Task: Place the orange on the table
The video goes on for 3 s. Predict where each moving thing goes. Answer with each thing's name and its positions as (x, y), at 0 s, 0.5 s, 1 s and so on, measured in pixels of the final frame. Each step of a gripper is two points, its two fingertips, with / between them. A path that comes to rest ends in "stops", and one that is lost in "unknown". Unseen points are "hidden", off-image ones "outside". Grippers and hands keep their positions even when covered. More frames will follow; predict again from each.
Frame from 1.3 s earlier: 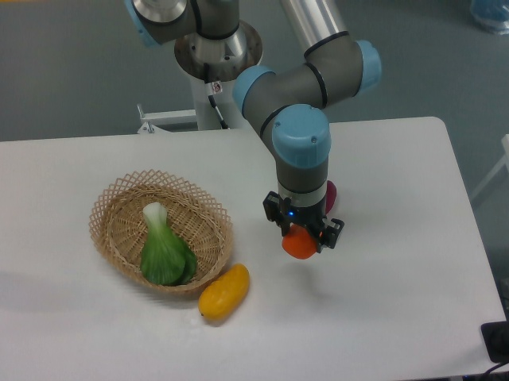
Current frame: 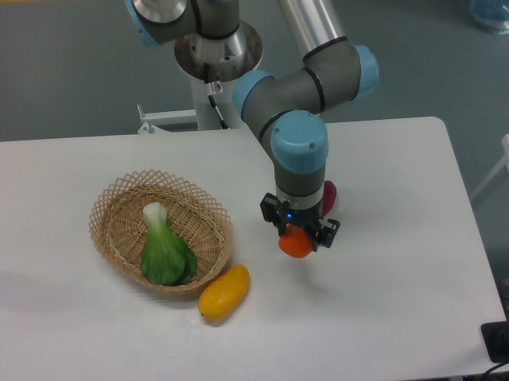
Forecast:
orange: (296, 240) (287, 234) (279, 228) (279, 230) (291, 241) (299, 246) (301, 246)
gripper: (316, 247)/(285, 234) (305, 240)/(275, 227) (295, 233)/(267, 219) (293, 232)/(266, 218) (297, 234)/(264, 217) (308, 239)/(270, 222) (322, 241)/(283, 225)

